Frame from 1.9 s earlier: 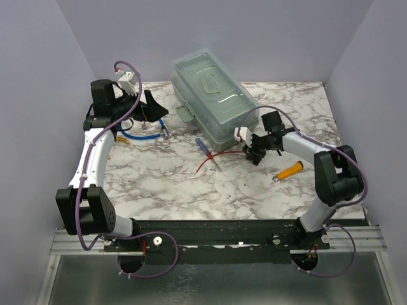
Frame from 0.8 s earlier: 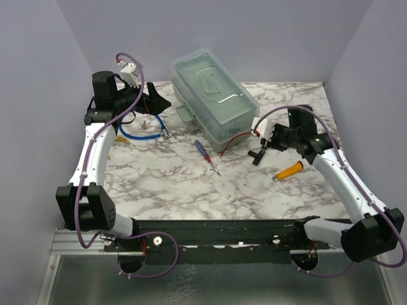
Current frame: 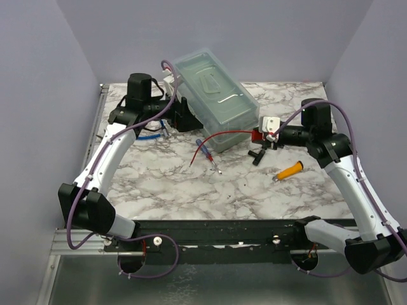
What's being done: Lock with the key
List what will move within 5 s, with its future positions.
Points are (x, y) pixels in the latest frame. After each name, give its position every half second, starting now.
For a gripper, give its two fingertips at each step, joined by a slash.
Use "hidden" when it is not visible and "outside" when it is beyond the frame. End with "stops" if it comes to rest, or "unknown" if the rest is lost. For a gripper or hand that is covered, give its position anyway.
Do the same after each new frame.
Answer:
red cable padlock: (230, 139) (227, 143) (226, 144) (211, 152) (210, 155) (212, 154) (216, 149) (218, 147) (217, 148) (214, 151) (213, 152)
robot's left gripper: (195, 117)/(203, 125) (207, 141)/(209, 144) (208, 147)/(209, 149) (201, 148)/(201, 148) (197, 149)/(197, 149) (201, 149)/(201, 149) (205, 145)/(205, 146) (207, 142)/(207, 143) (195, 143)/(197, 150) (179, 146)/(182, 160) (179, 145)/(181, 156)
robot's right gripper: (252, 140)/(253, 130) (248, 143)/(248, 133) (247, 144)/(247, 134) (244, 165)/(244, 140) (241, 167)/(240, 148) (239, 169)/(237, 152) (236, 167)/(234, 155) (235, 164)/(234, 159) (235, 164)/(235, 160) (237, 166)/(237, 162) (238, 167)/(237, 163)

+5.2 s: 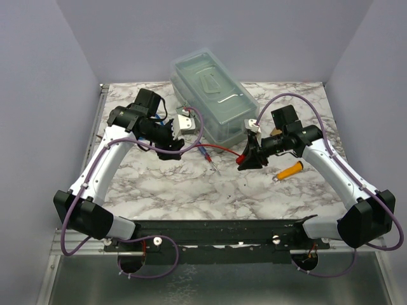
red cable padlock: (213, 152) (213, 151) (213, 150) (219, 140) (228, 117) (234, 112) (236, 112) (237, 113) (236, 113) (234, 114) (232, 113)
robot's left gripper: (180, 147)/(182, 158) (182, 150)/(183, 158) (184, 154)/(184, 156) (193, 144)/(193, 144) (214, 120)/(214, 120) (227, 116)/(227, 116) (232, 119)/(232, 119) (233, 121)/(233, 121) (233, 121)/(233, 121) (231, 123)/(231, 123) (230, 125)/(230, 125)
robot's right gripper: (238, 167)/(237, 163) (238, 167)/(237, 163) (238, 166)/(237, 162) (234, 159)/(234, 155) (230, 137)/(230, 132) (228, 133)/(228, 128) (226, 133)/(226, 128) (226, 133)/(226, 128) (224, 135)/(224, 130) stops

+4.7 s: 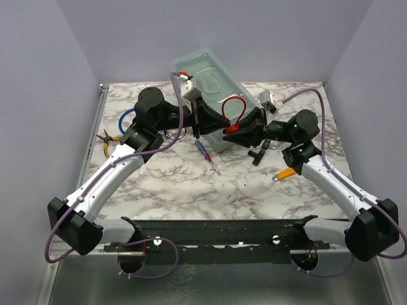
red cable padlock: (234, 114) (231, 113) (228, 113) (227, 112) (226, 112) (226, 112) (225, 116) (225, 118) (226, 115) (235, 99) (249, 74)
small silver keys: hidden hidden hidden hidden hidden hidden hidden (226, 147) (227, 146) (231, 131) (237, 106)
robot's left gripper: (230, 123)/(230, 123) (229, 126)/(229, 126) (223, 122)/(226, 133) (223, 112)/(226, 127) (231, 116)/(232, 120) (234, 117)/(234, 118) (232, 120)/(232, 120) (232, 123)/(232, 123) (231, 122)/(232, 123) (203, 87)/(211, 95) (223, 88)/(229, 97)
robot's right gripper: (223, 135)/(223, 130) (221, 136)/(221, 132) (221, 134)/(221, 130) (221, 134)/(220, 129) (220, 136)/(219, 132) (220, 138)/(219, 130) (223, 141)/(222, 130) (224, 138)/(223, 133) (223, 138)/(223, 135) (239, 105)/(239, 103) (242, 81)/(243, 79)

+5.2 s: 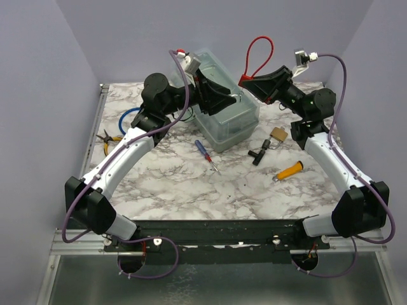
red cable padlock: (255, 62) (254, 63) (252, 64) (251, 66) (250, 72) (251, 72) (250, 72) (250, 72) (250, 73) (249, 76) (241, 78)
small silver keys: (240, 95) (239, 95) (239, 97) (238, 100) (237, 107) (238, 106) (237, 107) (237, 107) (239, 109) (240, 111) (236, 112)
robot's left gripper: (230, 90)/(235, 97) (234, 86)/(239, 92) (239, 89)/(241, 92) (240, 94)/(240, 94) (240, 102)/(240, 102) (233, 107)/(232, 114) (233, 102)/(233, 106) (237, 102)/(238, 105) (238, 102)/(238, 102) (239, 108)/(239, 108) (235, 111)/(235, 111)
robot's right gripper: (242, 81)/(243, 79) (240, 82)/(241, 80) (239, 83)/(239, 81) (238, 83)/(238, 82) (239, 91)/(238, 89) (239, 92)/(239, 90) (238, 92)/(238, 89) (238, 92)/(238, 90) (237, 94)/(237, 91) (237, 97)/(236, 94) (233, 97)/(232, 95)

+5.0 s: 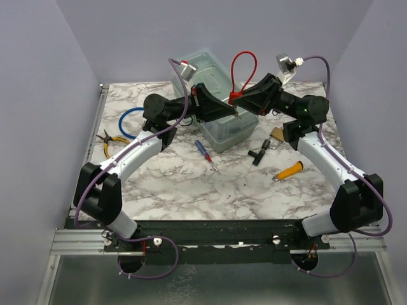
red cable padlock: (241, 78) (240, 78) (243, 79) (228, 96) (222, 101) (216, 95) (207, 86) (206, 82) (205, 82) (193, 72) (173, 91)
small silver keys: (237, 112) (233, 112) (235, 109) (226, 125) (221, 130) (218, 125) (215, 116) (214, 114) (211, 113) (212, 130) (212, 132)
robot's left gripper: (235, 111)/(235, 111) (232, 111)/(231, 112) (211, 93)/(213, 102) (221, 95)/(222, 103) (228, 104)/(229, 106) (226, 102)/(226, 102) (216, 88)/(216, 89) (216, 84)/(216, 84) (214, 84)/(215, 84) (203, 72)/(203, 72) (192, 80)/(192, 80)
robot's right gripper: (233, 98)/(232, 95) (232, 97)/(231, 94) (233, 100)/(233, 97) (223, 117)/(222, 114) (219, 120)/(218, 117) (219, 123)/(215, 114) (218, 114)/(217, 107) (213, 110)/(213, 106) (210, 108)/(210, 107) (210, 124)/(210, 124) (210, 125)/(210, 125)

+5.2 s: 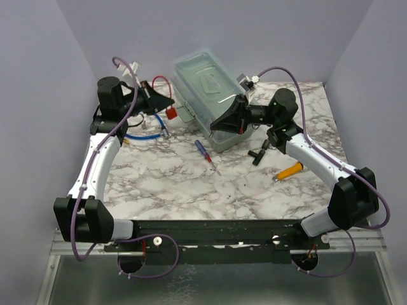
red cable padlock: (165, 98) (145, 147) (147, 159) (149, 158) stops
small silver keys: (212, 132) (212, 132) (212, 132) (212, 132) (212, 133) (212, 133) (212, 135) (212, 136) (210, 133) (188, 124) (153, 121)
robot's left gripper: (173, 100)/(174, 100) (149, 156)/(149, 155) (153, 159)/(153, 159) (153, 158)/(156, 151) (145, 163)/(152, 148) (176, 105)/(181, 107) (207, 117)/(208, 119) (214, 122)/(214, 125) (215, 124)/(215, 124) (189, 111)/(189, 111) (149, 125)/(149, 125)
robot's right gripper: (210, 126)/(210, 125) (210, 126)/(210, 126) (210, 126)/(210, 126) (210, 126)/(210, 126) (210, 126)/(210, 126) (211, 127)/(211, 126) (210, 130)/(210, 130) (210, 131)/(210, 130) (210, 131)/(210, 131) (213, 138)/(210, 124) (230, 130)/(232, 116)

